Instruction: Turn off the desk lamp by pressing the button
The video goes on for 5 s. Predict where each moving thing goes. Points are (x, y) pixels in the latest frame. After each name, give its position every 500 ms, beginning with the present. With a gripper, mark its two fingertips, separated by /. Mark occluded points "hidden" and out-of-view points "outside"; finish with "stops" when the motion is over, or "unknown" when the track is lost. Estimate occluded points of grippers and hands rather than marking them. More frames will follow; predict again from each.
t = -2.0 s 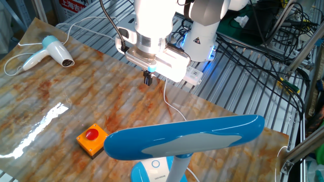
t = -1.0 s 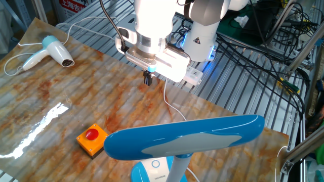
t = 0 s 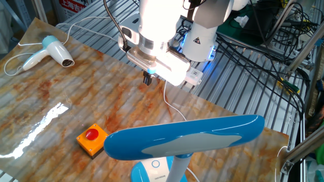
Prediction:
gripper: (147, 83)/(147, 83) (147, 84)/(147, 84) (147, 88)/(147, 88) (147, 90)/(147, 90) (147, 95)/(147, 95) (147, 99)/(147, 99) (147, 102)/(147, 102) (152, 103)/(152, 103) (152, 103)/(152, 103) (153, 104)/(153, 104) (153, 109)/(153, 109)

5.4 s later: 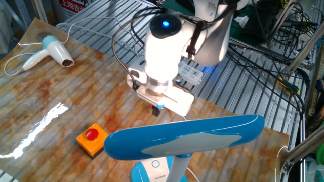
gripper: (156, 115)/(156, 115) (159, 119)/(159, 119) (158, 123)/(158, 123) (157, 131)/(157, 131) (156, 137)/(156, 137) (156, 138)/(156, 138) (155, 139)/(155, 139) (157, 141)/(157, 141) (157, 141)/(157, 141) (157, 146)/(157, 146) (155, 149)/(155, 149)

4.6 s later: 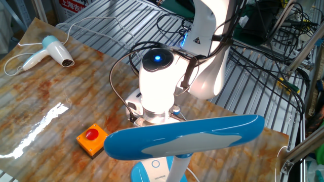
gripper: (157, 146)/(157, 146) (155, 149)/(155, 149) (153, 152)/(153, 152) (153, 152)/(153, 152) (153, 151)/(153, 151) (153, 153)/(153, 153) (152, 155)/(152, 155) (152, 157)/(152, 157) (152, 158)/(152, 158) (153, 160)/(153, 160) (154, 163)/(154, 163)

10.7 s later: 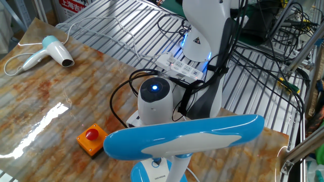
gripper: (158, 162)/(158, 162) (156, 164)/(156, 164) (156, 164)/(156, 164) (158, 160)/(158, 160) (160, 153)/(160, 153) (159, 151)/(159, 151) (156, 148)/(156, 148) (152, 145)/(152, 145) (149, 138)/(149, 138) stops

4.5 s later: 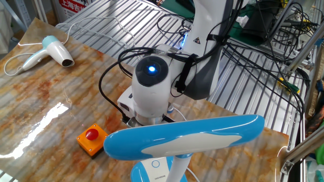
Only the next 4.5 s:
gripper: (149, 137)/(149, 137) (149, 137)/(149, 137) (149, 137)/(149, 137) (149, 136)/(149, 136) (146, 124)/(146, 124) (139, 113)/(139, 113) (139, 106)/(139, 106) (139, 105)/(139, 105) (139, 106)/(139, 106) (137, 100)/(137, 100)

